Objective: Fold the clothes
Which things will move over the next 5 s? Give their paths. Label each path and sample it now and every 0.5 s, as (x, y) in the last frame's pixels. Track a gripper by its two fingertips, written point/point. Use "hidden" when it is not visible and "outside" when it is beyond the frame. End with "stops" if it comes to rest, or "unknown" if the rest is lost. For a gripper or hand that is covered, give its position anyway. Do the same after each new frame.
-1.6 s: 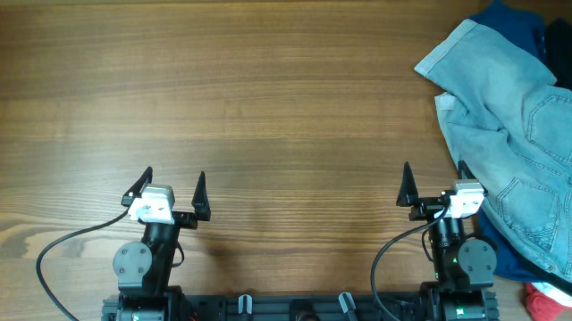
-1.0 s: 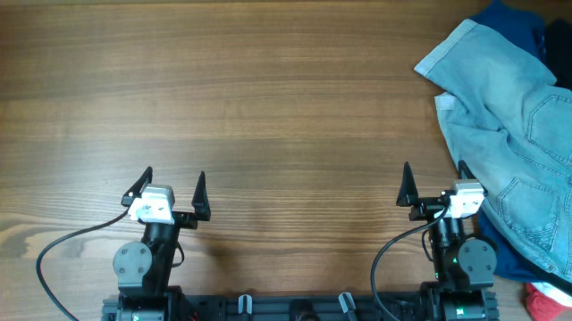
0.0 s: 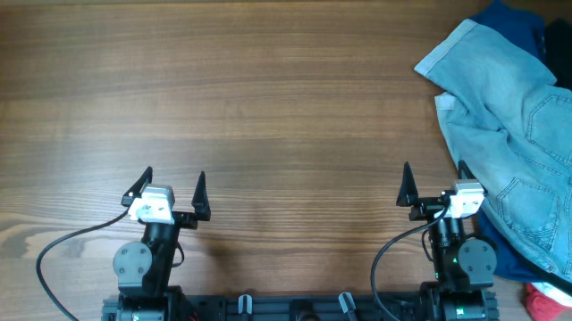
robot's right gripper: (408, 164)/(458, 162) (408, 164)/(458, 162) (407, 165)/(456, 161) (405, 167)/(453, 164) (409, 167)/(458, 168) (419, 161)/(466, 173) (450, 181)/(483, 201) (466, 186)/(498, 198) (467, 194)/(489, 201) (468, 195)/(484, 200) (475, 200)/(475, 200)

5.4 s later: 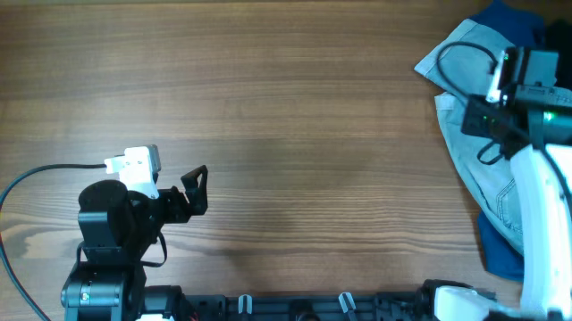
robot's right gripper: (485, 115)/(486, 115) (446, 158)/(466, 159) (457, 188)/(476, 190) (464, 188)/(483, 190) (464, 196)/(484, 198) (476, 202)/(476, 202) (472, 103)/(472, 103) (468, 110)/(468, 110) (451, 120)/(477, 121) (448, 129)/(449, 129) (458, 67)/(458, 67)

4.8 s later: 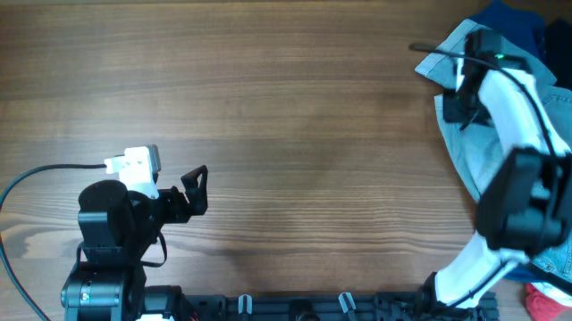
robot's right gripper: (463, 116)/(464, 116) (387, 56)/(387, 55) (386, 65)/(386, 64) (399, 86)/(399, 86) (409, 99)/(409, 99) (442, 104)/(442, 104) (539, 118)/(563, 139) (565, 167)/outside (567, 177)/outside (570, 163)/outside (565, 180)/(565, 181)

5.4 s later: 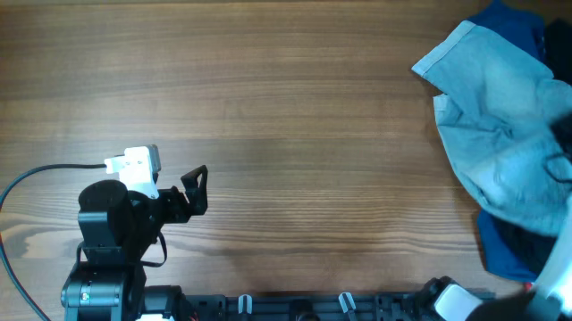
light blue denim jeans: (508, 133) (370, 147) (365, 152) (365, 152) (365, 152) (365, 152) (356, 147) (305, 122) (247, 96) stops
robot's left gripper: (158, 172)/(204, 169) (158, 172)/(204, 169) (158, 149)/(204, 151) (234, 153)/(273, 161) (293, 163)/(331, 189) (335, 160)/(365, 193) (349, 154)/(357, 161) (266, 79)/(266, 79) (128, 117)/(172, 100) (172, 188)/(207, 162) (204, 171)/(234, 148)
robot's right gripper: (560, 114)/(560, 114) (325, 152)/(337, 146) (390, 126)/(416, 127) (458, 133)/(483, 152) (464, 142)/(488, 160) (462, 143)/(486, 161) (461, 146)/(485, 164) (460, 146)/(485, 164) (460, 148)/(484, 166) (460, 148)/(484, 166) (423, 127)/(449, 135)

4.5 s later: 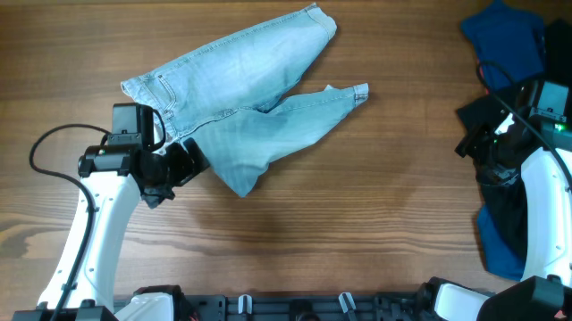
light blue denim jeans: (246, 97) (246, 97) (246, 97) (246, 97) (322, 112) (382, 123) (382, 123) (382, 123) (383, 123) (388, 120) (333, 107)
robot's left gripper: (172, 188)/(207, 162) (204, 171)/(234, 148) (218, 169)/(250, 150) (217, 167)/(246, 149) (214, 143)/(238, 130) (222, 162)/(253, 146) (259, 158)/(288, 147) (294, 155)/(320, 140) (306, 155)/(331, 141) (324, 127)/(324, 126) (223, 39)/(223, 39)
robot's right gripper: (460, 148)/(484, 166) (423, 127)/(449, 135) (355, 108)/(379, 108) (343, 101)/(348, 101) (402, 96)/(403, 96) (463, 133)/(464, 133) (481, 120)/(482, 121) (483, 121)/(484, 122) (483, 122)/(484, 123) (482, 124)/(483, 125) (477, 124)/(478, 125)

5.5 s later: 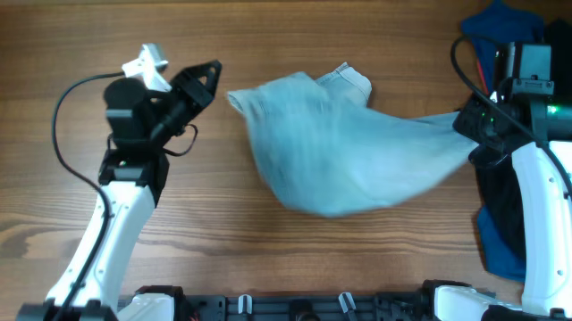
light blue denim jeans: (341, 144) (350, 155) (350, 155) (350, 156) (347, 154) (334, 146) (334, 133) (368, 100) (372, 114) stops
robot's left gripper: (213, 73)/(221, 66) (256, 150)/(267, 140) (261, 202)/(286, 197) (286, 206)/(286, 206) (253, 143)/(253, 143) (224, 151)/(225, 151) (200, 60)/(201, 60) outside (248, 63)/(263, 56) (269, 73)/(283, 62) (287, 90)/(302, 80)
robot's right gripper: (478, 126)/(479, 127) (480, 129)/(481, 129) (480, 129)/(481, 129) (480, 129)/(481, 130) (480, 130)/(481, 130) (478, 131)/(479, 131) (473, 89)/(475, 90) (469, 83)/(470, 84) (473, 134)/(474, 134) stops

